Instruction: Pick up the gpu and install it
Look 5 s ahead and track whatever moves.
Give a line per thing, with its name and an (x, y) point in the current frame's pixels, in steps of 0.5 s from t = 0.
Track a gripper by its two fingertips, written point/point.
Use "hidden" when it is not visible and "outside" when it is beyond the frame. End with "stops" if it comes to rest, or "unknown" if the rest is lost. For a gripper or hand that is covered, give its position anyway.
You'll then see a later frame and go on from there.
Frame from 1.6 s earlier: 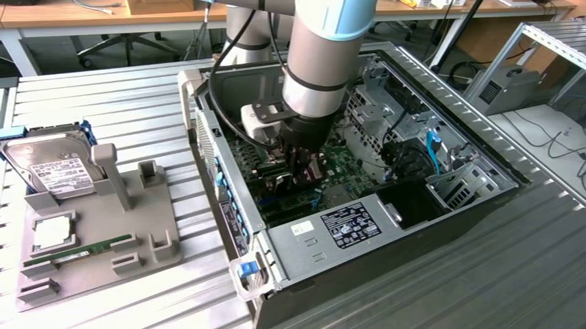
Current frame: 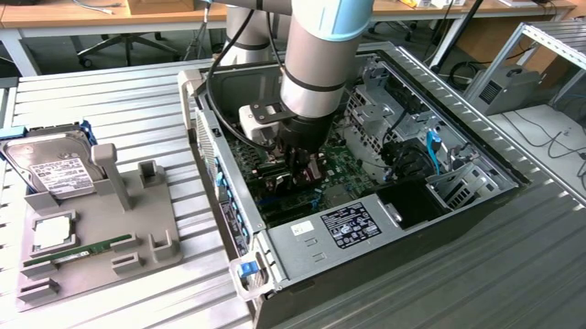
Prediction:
gripper: (288, 175)/(292, 183) (288, 175)/(292, 183) (288, 175)/(292, 183) (286, 171)/(294, 186) (284, 166)/(296, 190) (284, 163)/(297, 191) (284, 160)/(298, 188) (285, 160)/(298, 187) (285, 160)/(298, 187) (286, 164)/(296, 184) (287, 167)/(295, 182)

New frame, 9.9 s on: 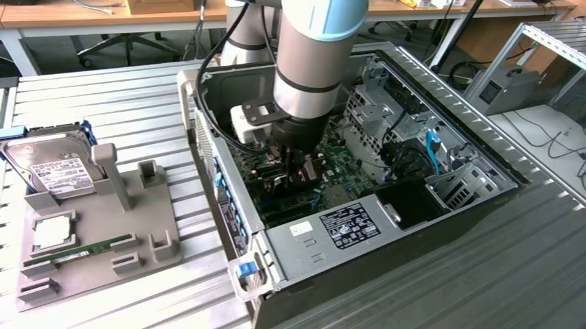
gripper: (284, 174)/(288, 182) (284, 174)/(288, 182) (284, 174)/(288, 182) (284, 173)/(288, 182) (284, 169)/(289, 181) (286, 161)/(291, 173) (287, 155)/(293, 166) (289, 151)/(294, 162) stops

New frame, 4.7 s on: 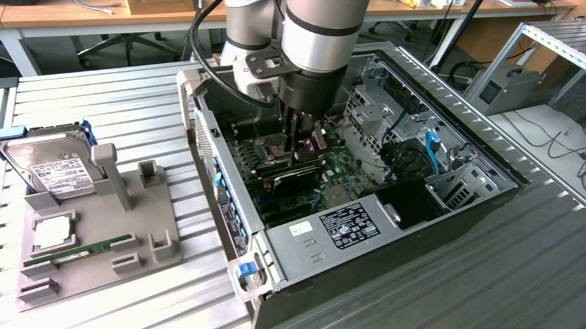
gripper: (290, 148)/(296, 160) (290, 148)/(296, 160) (291, 147)/(296, 159) (291, 147)/(296, 159) (291, 147)/(296, 159) (293, 151)/(294, 155) (293, 153)/(293, 153) (293, 152)/(293, 153) (290, 150)/(290, 150) (288, 152)/(288, 152) (287, 156)/(287, 156)

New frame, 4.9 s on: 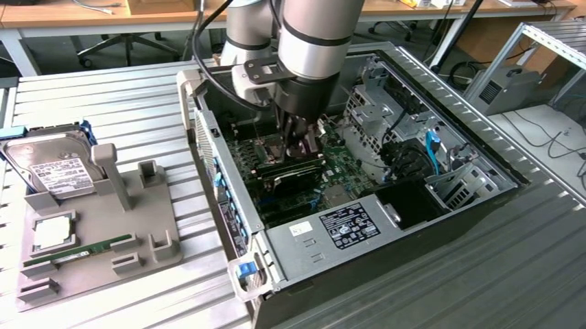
gripper: (287, 155)/(288, 156) (287, 159)/(287, 160) (286, 163)/(286, 163) (285, 165)/(286, 165) (285, 165)/(285, 165) stops

